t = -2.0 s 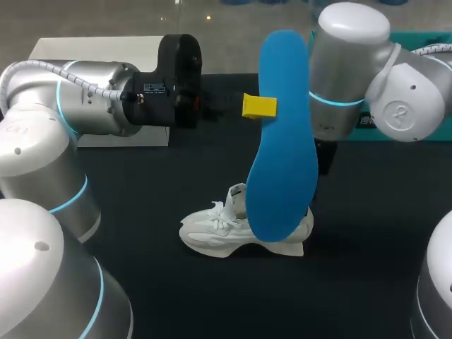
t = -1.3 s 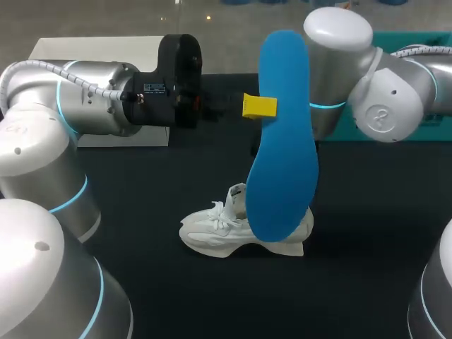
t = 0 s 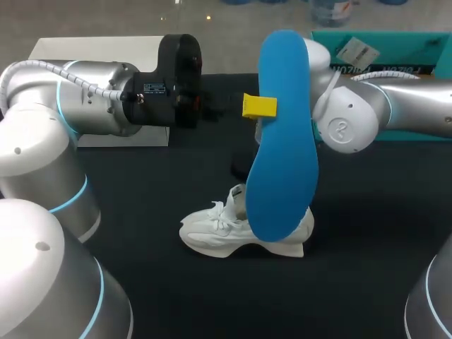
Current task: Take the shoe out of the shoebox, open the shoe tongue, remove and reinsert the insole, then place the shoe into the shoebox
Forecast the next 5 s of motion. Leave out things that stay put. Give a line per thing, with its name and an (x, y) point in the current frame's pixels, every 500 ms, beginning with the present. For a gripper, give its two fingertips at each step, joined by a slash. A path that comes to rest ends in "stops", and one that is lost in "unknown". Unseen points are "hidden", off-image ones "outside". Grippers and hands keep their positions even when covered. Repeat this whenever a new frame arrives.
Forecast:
white sneaker: (249, 226) (246, 218) (244, 208) (246, 196) (249, 187) (256, 187) (263, 187) (263, 189) stops
robot's right gripper: (261, 220)/(261, 214) (259, 213)/(259, 212) (256, 208)/(257, 207) (255, 203)/(256, 202) (263, 201)/(264, 201) (270, 202)/(271, 202) (277, 195)/(278, 195) (274, 198)/(275, 198) (263, 194)/(276, 196) (266, 189)/(295, 195) (269, 178)/(295, 188)

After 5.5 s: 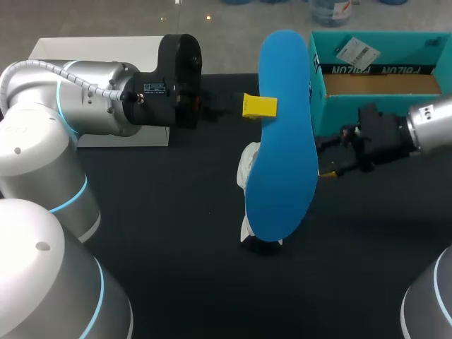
blue and black insole: (283, 141) (283, 141) (283, 141) (283, 141) (283, 141) (281, 128) (276, 119) (272, 112) (278, 114) (280, 114) (278, 119)
robot's left gripper: (276, 107)/(275, 107) (276, 107)/(275, 107) (276, 107)/(275, 107) (276, 107)/(275, 107) (276, 107)/(275, 107) (274, 108)/(274, 108) (268, 113)/(267, 114) (270, 110)/(270, 112) (272, 111)/(272, 114) (272, 116)/(271, 118) (266, 129)/(266, 130)
robot's right gripper: (300, 156)/(316, 173) (319, 128)/(325, 148) (320, 125)/(326, 147) (322, 93)/(319, 123) (323, 75)/(320, 107) stops

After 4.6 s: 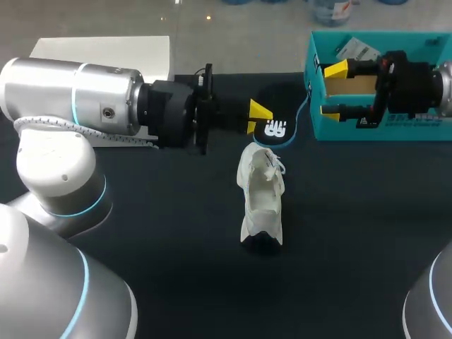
blue and black insole: (280, 114) (277, 121) (284, 119) (296, 116) (300, 116) (298, 127) (294, 131) (290, 132) stops
robot's left gripper: (271, 117)/(271, 119) (268, 134)/(267, 135) (282, 129)/(281, 130) (294, 130)/(293, 131) (299, 128)/(297, 132) (292, 109)/(271, 132) (299, 91)/(264, 113) (305, 86)/(265, 104) (312, 96)/(266, 109) (316, 100)/(269, 107) (314, 98)/(267, 103)
robot's right gripper: (324, 76)/(321, 108) (321, 76)/(319, 109) (311, 73)/(308, 106) (307, 84)/(306, 97) (305, 93)/(305, 95) (304, 103)/(304, 105) (300, 108)/(300, 110) (295, 112)/(295, 113) stops

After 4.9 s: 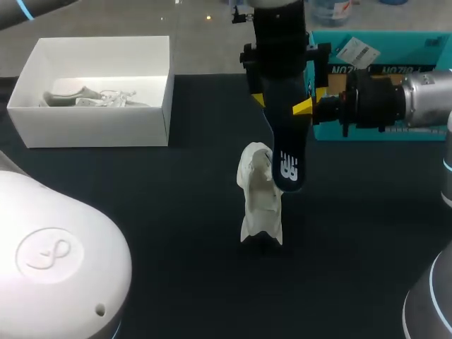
robot's left gripper: (314, 98)/(267, 102) (312, 91)/(266, 101) (287, 91)/(247, 107) (277, 92)/(243, 114) (275, 89)/(251, 119) (269, 86)/(254, 118) (274, 88)/(265, 118) (284, 100)/(280, 115) (290, 107)/(289, 113) (289, 112)/(288, 114) (280, 110)/(280, 113)
robot's right gripper: (293, 112)/(293, 114) (294, 110)/(294, 112) (298, 108)/(298, 110) (299, 106)/(299, 108) (300, 108)/(300, 110) (301, 107)/(300, 108) (299, 103)/(299, 105) (295, 104)/(295, 106) (295, 105)/(295, 107) (297, 102)/(296, 108) (328, 106)/(330, 134)

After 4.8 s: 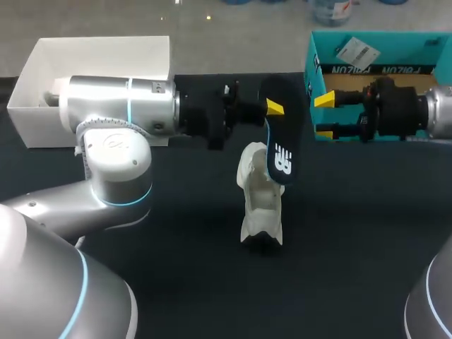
blue and black insole: (282, 128) (279, 126) (278, 125) (278, 125) (278, 125) (278, 125) (278, 127) (273, 137) (263, 153) (260, 165) (256, 177)
robot's left gripper: (283, 112)/(282, 114) (279, 110)/(278, 112) (278, 108)/(278, 111) (278, 108)/(278, 111) (278, 108)/(278, 111) (278, 108)/(278, 111) (279, 108)/(278, 111) (273, 128)/(272, 131) (260, 144)/(259, 148) (259, 166)/(258, 169) (254, 180)/(253, 183)
robot's right gripper: (313, 105)/(312, 125) (351, 110)/(355, 139) (355, 111)/(359, 141) (388, 123)/(396, 150) (422, 129)/(433, 157) stops

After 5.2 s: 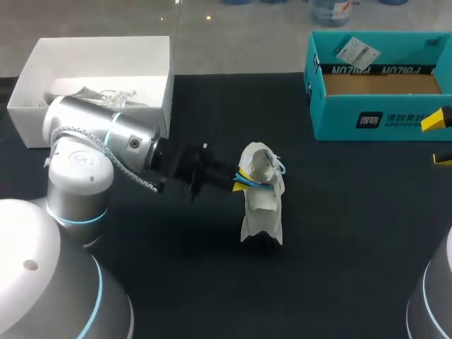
blue and black insole: (255, 182) (257, 176) (256, 178) (257, 181) (265, 176) (278, 181) (281, 188) (277, 184) (271, 188) (266, 191) (266, 190)
robot's left gripper: (253, 183)/(252, 186) (255, 187)/(255, 190) (254, 175)/(254, 177) (253, 186)/(252, 189) (262, 175)/(261, 178) (279, 184)/(279, 187) (280, 190)/(280, 193) (277, 182)/(277, 185) (266, 190)/(266, 193) (263, 197)/(263, 200) (264, 195)/(264, 197)

